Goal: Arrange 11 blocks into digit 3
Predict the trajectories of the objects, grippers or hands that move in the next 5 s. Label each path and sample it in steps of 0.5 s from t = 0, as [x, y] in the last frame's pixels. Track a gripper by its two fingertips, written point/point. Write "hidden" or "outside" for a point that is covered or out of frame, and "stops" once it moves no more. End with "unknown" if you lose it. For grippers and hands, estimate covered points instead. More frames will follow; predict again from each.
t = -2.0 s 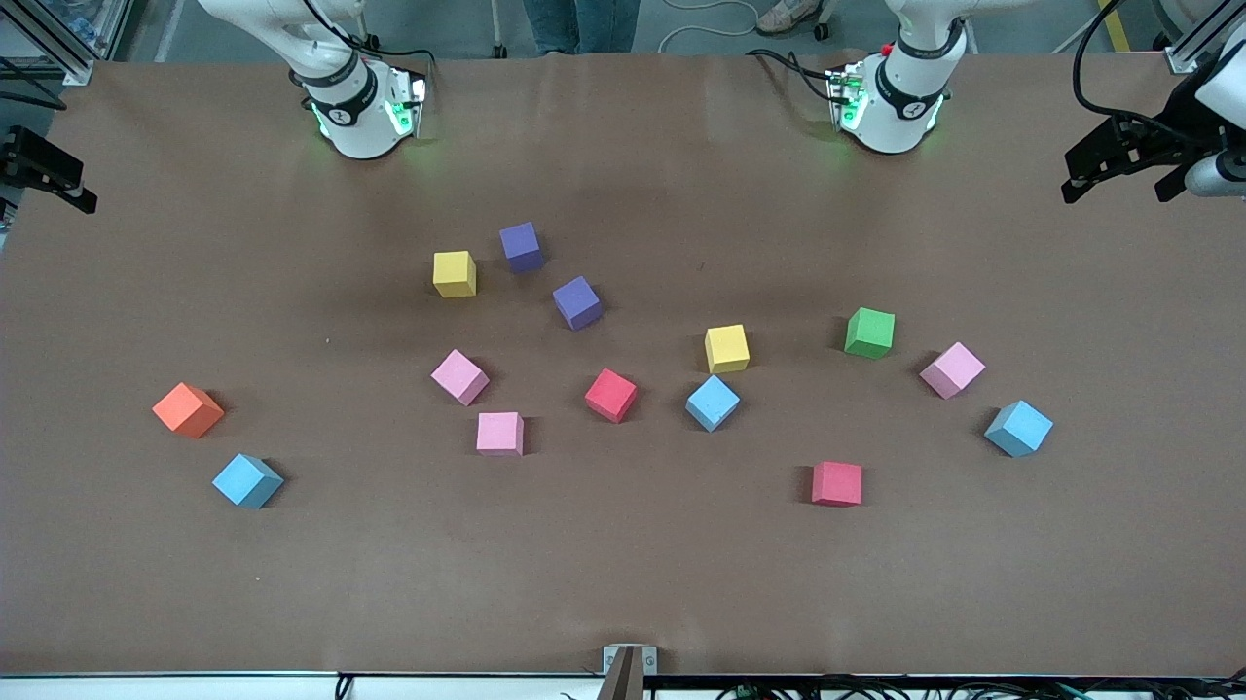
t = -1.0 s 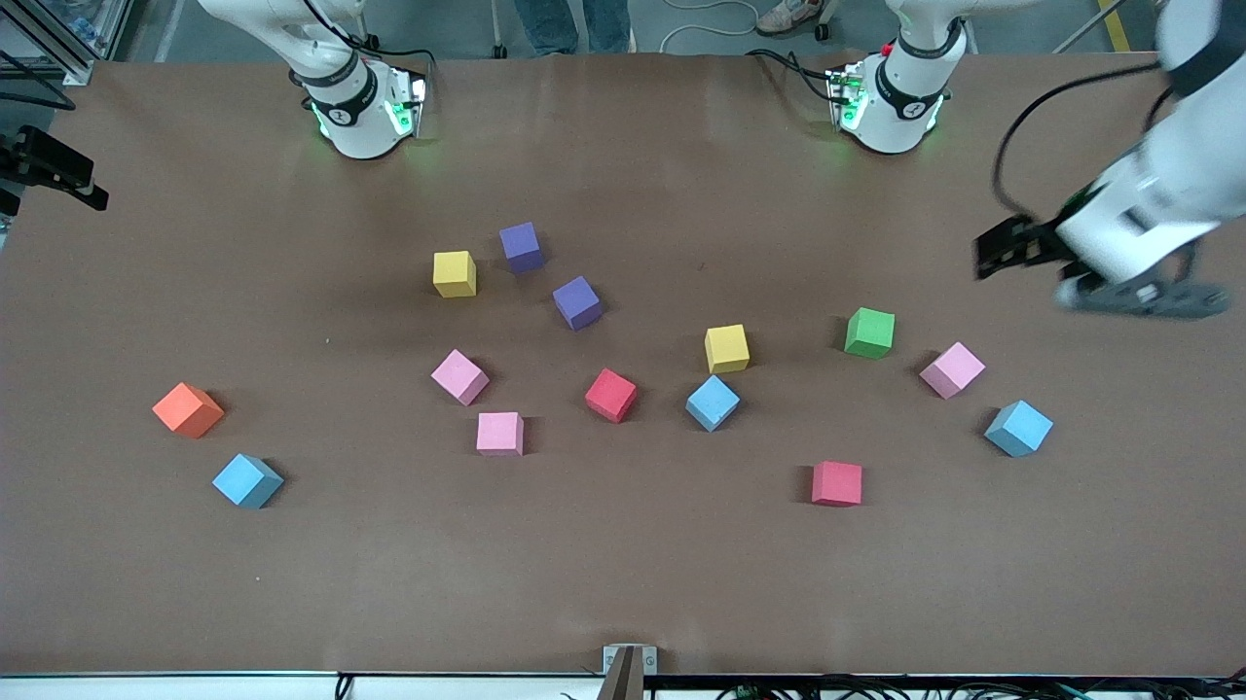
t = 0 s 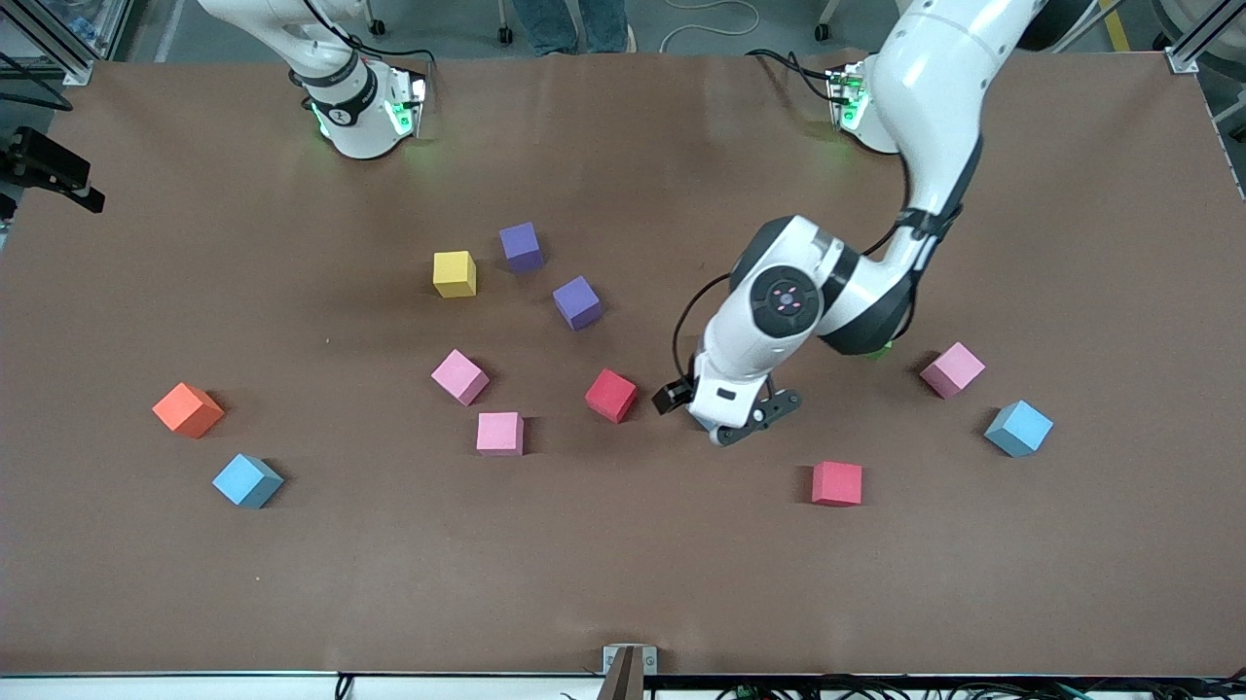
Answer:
red cube: [611, 395] [611, 395] [611, 395] [611, 395] [610, 396] [626, 369] [662, 296] [654, 262] [633, 241] [617, 243] [617, 243]
robot's left gripper: [671, 405]/[720, 380] [621, 419]/[654, 379] [610, 418]/[634, 374] [606, 422]/[630, 380] [607, 418]/[624, 391] [620, 385]/[643, 366] [649, 300]/[676, 289] [637, 263]/[664, 260] [617, 241]/[644, 242] [599, 246]/[626, 247] [601, 247]/[629, 248]
robot's right gripper: [17, 211]/[101, 206] [7, 210]/[92, 205] [7, 207]/[93, 202] [9, 206]/[94, 200] [9, 205]/[94, 199] [4, 210]/[89, 205] outside/[85, 209] [0, 219]/[86, 215] [13, 260]/[95, 258] [80, 343]/[152, 346] [184, 328]/[242, 359]

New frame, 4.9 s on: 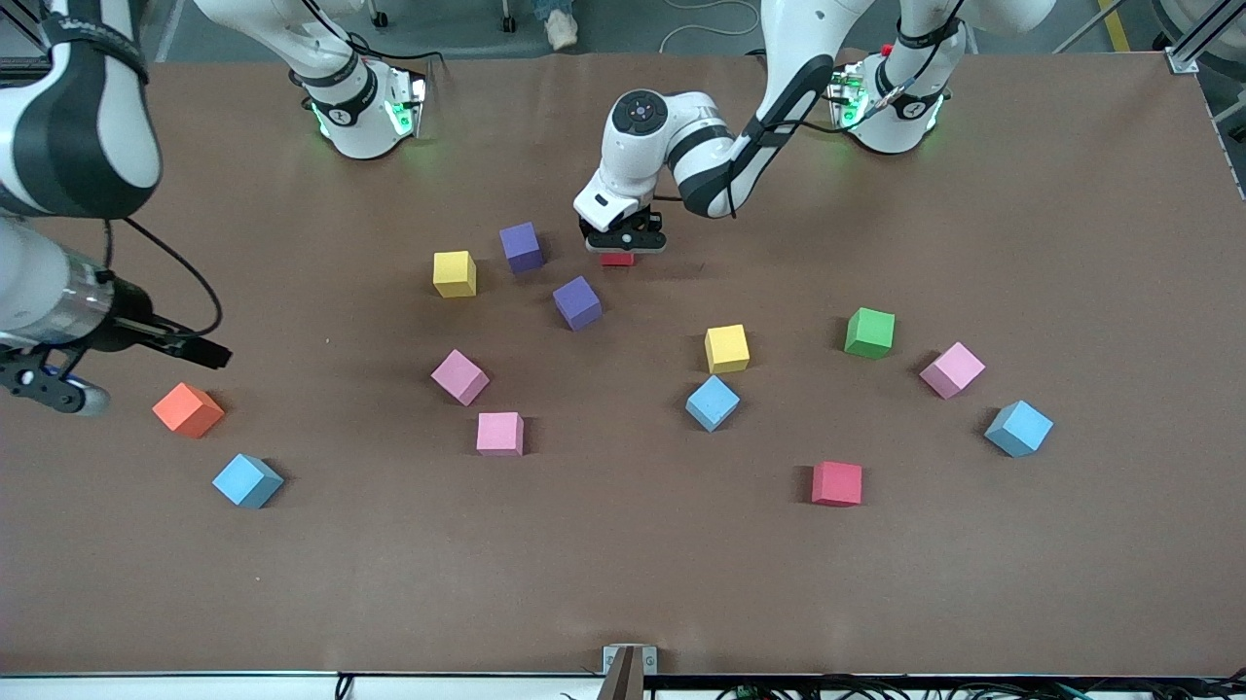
yellow cube: [726, 348] [726, 348] [726, 348] [726, 348] [726, 348] [726, 348] hidden [716, 346] [699, 293] [674, 258] [668, 251]
robot's left gripper: [601, 247]/[628, 247] [592, 245]/[637, 246] [585, 241]/[635, 242] [651, 285]/[705, 280] [710, 347]/[766, 344] [713, 365]/[765, 360] [706, 361]/[755, 352] [713, 360]/[742, 349] [698, 298]/[716, 280] [679, 264]/[685, 241] [680, 260]/[678, 237]
robot's right gripper: [165, 331]/[225, 359] [228, 310]/[275, 351] [270, 272]/[307, 320] [377, 259]/[404, 309] [444, 244]/[465, 290] [478, 225]/[496, 268] [499, 222]/[517, 263] [506, 230]/[523, 269] [511, 240]/[521, 265] [514, 241]/[520, 267] [525, 243]/[527, 269]

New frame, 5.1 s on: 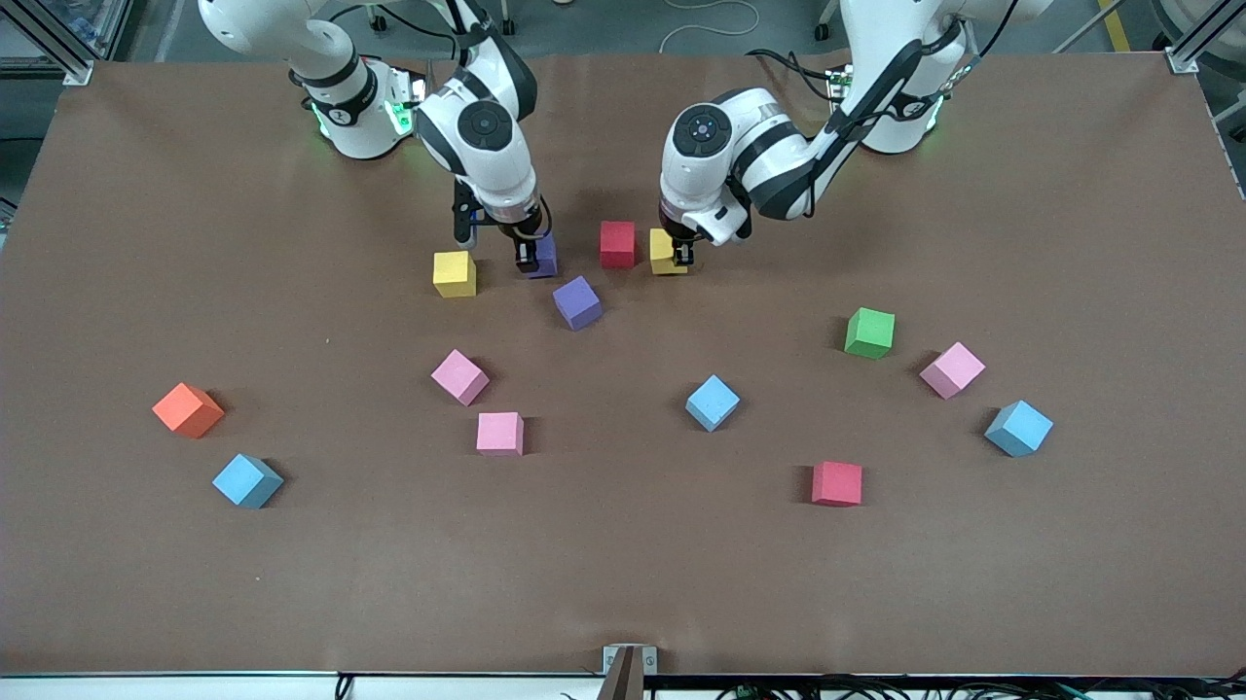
purple cube: [537, 255] [553, 241] [567, 243] [575, 243] stops
robot's left gripper: [678, 260]/[677, 236] [677, 257]/[674, 234] [670, 254]/[668, 230] [668, 251]/[666, 228] [666, 251]/[664, 229] [665, 252]/[663, 229] [664, 253]/[662, 230] [663, 253]/[661, 230] [661, 254]/[659, 231] [658, 254]/[657, 225] [652, 262]/[649, 218]
robot's right gripper: [531, 241]/[532, 267] [546, 227]/[547, 254] [562, 229]/[563, 256] [570, 230]/[570, 257] [572, 230]/[572, 257] [575, 231]/[575, 258] stops

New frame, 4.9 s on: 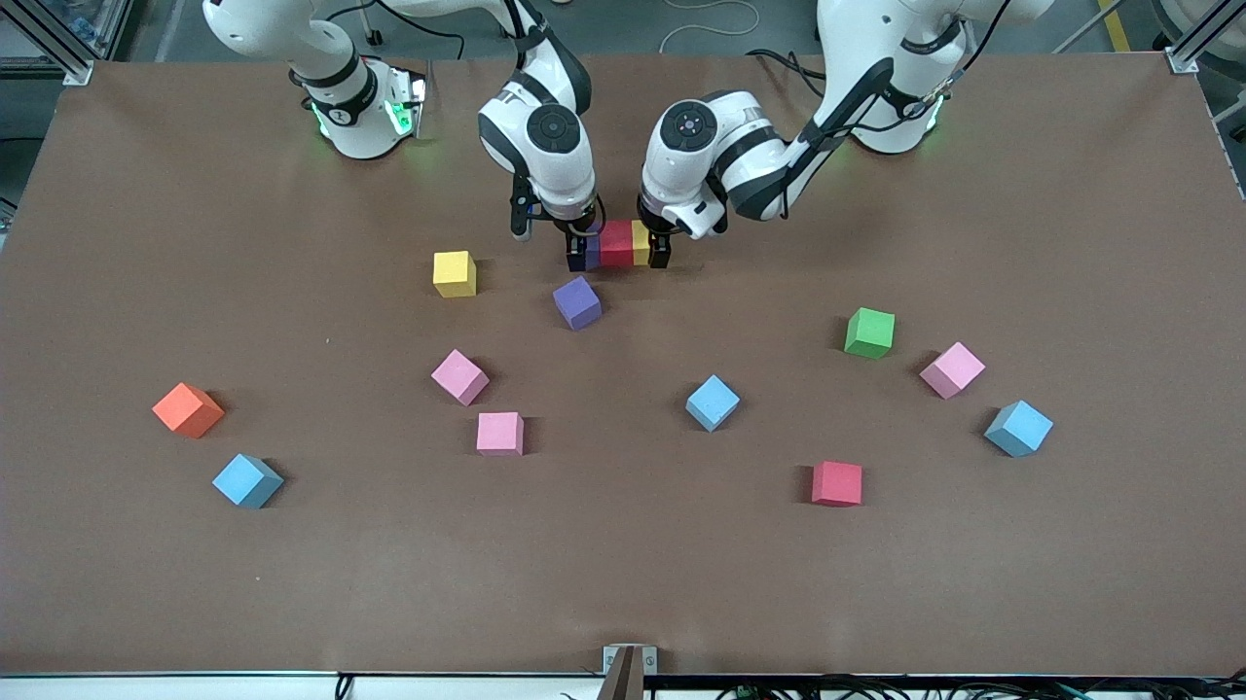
robot's left gripper: [653, 261]/[651, 216] [663, 253]/[661, 208] [712, 279]/[714, 230] [781, 332]/[807, 279] [938, 344]/[998, 304] [1087, 297]/[1175, 273] [1138, 233]/[1230, 218] [1126, 224]/[1215, 213] [1105, 227]/[1195, 219] [1087, 228]/[1177, 222] [1092, 225]/[1183, 219]
robot's right gripper: [580, 223]/[579, 266] [576, 215]/[577, 259] [577, 213]/[579, 258] [577, 225]/[586, 272] [556, 262]/[580, 304] [559, 287]/[587, 324] [560, 287]/[587, 323] [569, 294]/[589, 313] [563, 297]/[590, 300] [571, 285]/[599, 286] [568, 280]/[595, 280]

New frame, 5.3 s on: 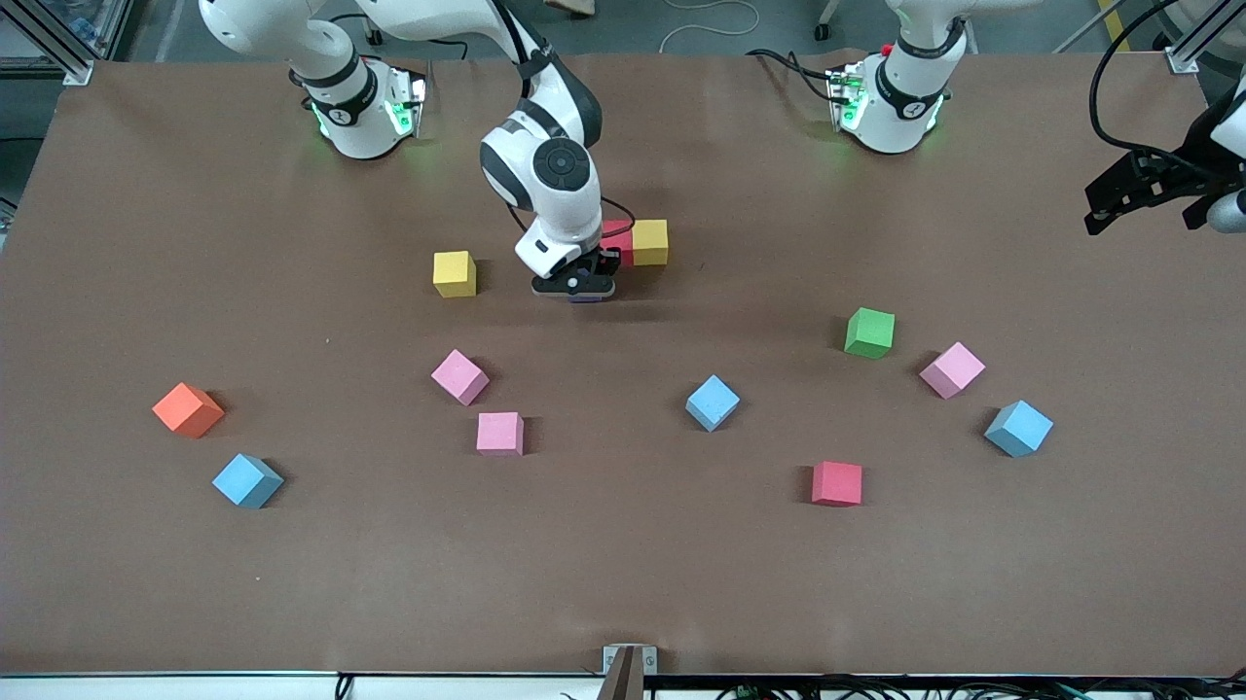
robot's left gripper: [1091, 229]/[1182, 223] [1091, 230]/[1182, 224] [1093, 228]/[1184, 222] [1098, 212]/[1190, 205] [1104, 198]/[1196, 190] [1101, 197]/[1193, 189] [1099, 195]/[1192, 188] [1092, 195]/[1185, 189] [1082, 203]/[1173, 198] [1066, 207]/[1157, 203] [1065, 209]/[1157, 205]

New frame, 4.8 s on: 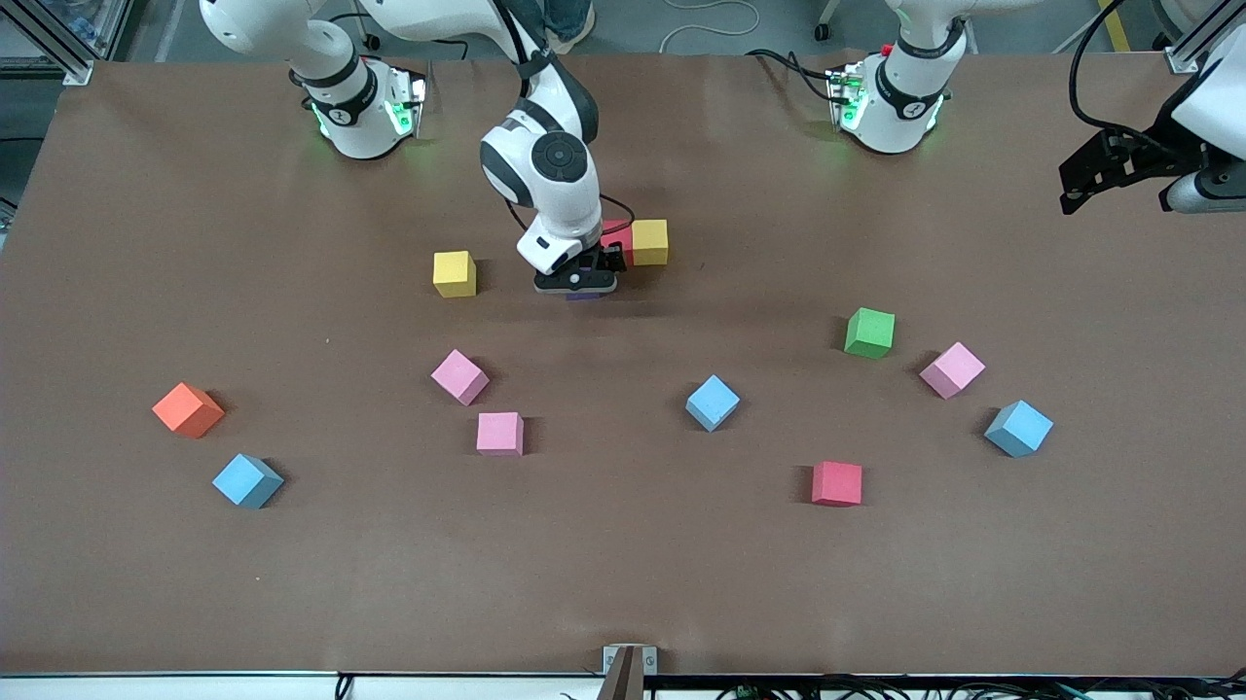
pink cube: [500, 434] [500, 434] [500, 434] [500, 434] [500, 434] [500, 434] [500, 434] [500, 434] [500, 434] [505, 435] [538, 394]
robot's right gripper: [559, 280]/[608, 278] [561, 281]/[610, 279] [562, 281]/[611, 280] [563, 282]/[612, 280] [543, 293]/[594, 292] [463, 356]/[517, 367] [457, 425]/[511, 436] [466, 443]/[518, 451] [477, 438]/[525, 445] [489, 440]/[518, 440] [519, 404]/[547, 401]

